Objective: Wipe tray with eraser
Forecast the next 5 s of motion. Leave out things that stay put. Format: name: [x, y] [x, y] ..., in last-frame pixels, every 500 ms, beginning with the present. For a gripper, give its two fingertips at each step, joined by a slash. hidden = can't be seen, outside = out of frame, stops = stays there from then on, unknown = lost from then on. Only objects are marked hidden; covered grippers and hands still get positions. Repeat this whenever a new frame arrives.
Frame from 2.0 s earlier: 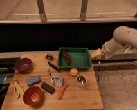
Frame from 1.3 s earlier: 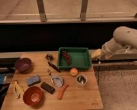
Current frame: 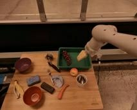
robot's right gripper: [78, 60]/[89, 56] [64, 72]/[74, 64] [64, 73]/[74, 65] [60, 73]/[69, 64] [44, 77]/[53, 66] [43, 77]/[51, 67] [45, 82]/[53, 73] [46, 87]/[55, 78] [46, 88]/[55, 79] [49, 90]/[58, 82] [47, 92]/[56, 83]

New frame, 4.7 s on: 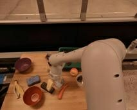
black eraser: [48, 88] [48, 88] [48, 88] [48, 88] [48, 88] [47, 88] [47, 88] [46, 87] [46, 80] [55, 72] [66, 65]
crumpled blue-grey cloth: [58, 81] [58, 81] [58, 81] [58, 81] [58, 82] [58, 83] [57, 84] stops
robot's right gripper: [49, 90]/[58, 82] [47, 92]/[55, 84] [46, 94]/[54, 85] [47, 96]/[55, 86] [47, 96]/[55, 86] [50, 93]/[54, 88] [51, 91]/[52, 90] [51, 89]/[52, 89] [52, 82]/[52, 81] [58, 75]/[59, 74] [70, 68]/[71, 68]

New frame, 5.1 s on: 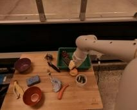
black eraser: [68, 64] [68, 64] [72, 59] [75, 55] [76, 56] [77, 54] [77, 52] [80, 54] [82, 57] [83, 59] [78, 57]
robot's right gripper: [73, 67]/[74, 67] [73, 67]/[74, 67] [74, 63]/[75, 63] [78, 60]/[79, 59] [79, 60]/[80, 59] [78, 59]/[79, 59] [79, 56]/[80, 56] [79, 56]/[80, 56] [83, 60]/[84, 60] [84, 64]/[84, 64] [80, 61]/[80, 61]

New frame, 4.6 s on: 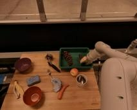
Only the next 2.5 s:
black eraser: [82, 60] [77, 56] [80, 58] [81, 57] [79, 56] [80, 58]
robot's right gripper: [83, 63]/[84, 63] [79, 60]/[79, 61] [82, 62]/[82, 62] [83, 61]/[83, 61] [79, 59]/[80, 59] [81, 61]/[81, 61]

